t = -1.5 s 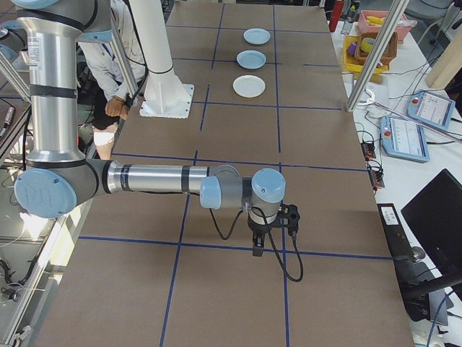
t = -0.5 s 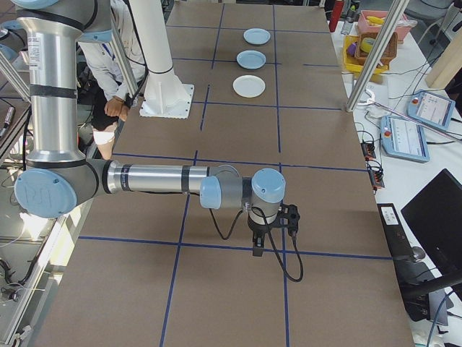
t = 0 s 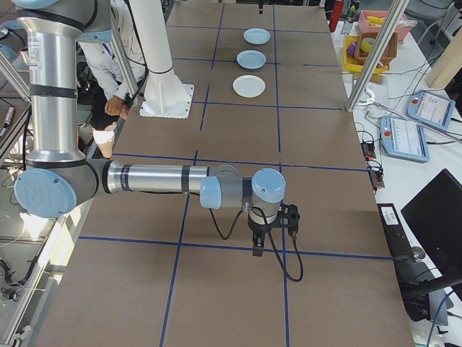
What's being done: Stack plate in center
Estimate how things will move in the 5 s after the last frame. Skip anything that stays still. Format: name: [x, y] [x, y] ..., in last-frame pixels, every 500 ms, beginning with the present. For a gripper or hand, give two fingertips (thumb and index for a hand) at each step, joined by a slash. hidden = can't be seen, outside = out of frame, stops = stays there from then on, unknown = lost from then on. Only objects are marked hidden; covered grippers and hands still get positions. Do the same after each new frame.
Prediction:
light blue plate: [257, 36] [256, 36] [255, 36] [254, 35] [251, 36] [254, 39] [256, 43] [254, 49] [252, 56] stops
left gripper: [261, 14]/[261, 12] [259, 19]/[259, 17] [257, 25]/[257, 23] [255, 30]/[255, 28] [252, 30]/[252, 29] [253, 33]/[253, 32] [254, 36]/[254, 35] [254, 41]/[254, 39] [255, 46]/[255, 44] [254, 56]/[254, 53] [253, 68]/[253, 65]

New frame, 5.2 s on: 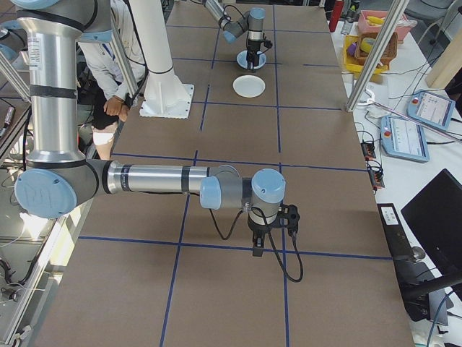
white plate: [249, 86] [249, 86] [250, 85] [251, 81] [254, 65] [252, 56] [251, 51] [251, 53] [251, 56] stops
left gripper: [253, 72]/[253, 69] [250, 74]/[250, 71] [247, 75]/[247, 73] [247, 72]/[247, 71] [250, 58]/[250, 57] [250, 50]/[250, 48] [251, 43]/[251, 42] [252, 43]/[252, 41] [253, 42]/[253, 40] [253, 42]/[253, 39] outside
hand on the left: [108, 103]/[105, 112] outside outside outside outside outside [113, 19]/[110, 15] [108, 29]/[104, 28] [103, 39]/[99, 40] [100, 51]/[95, 55] [102, 68]/[97, 74]

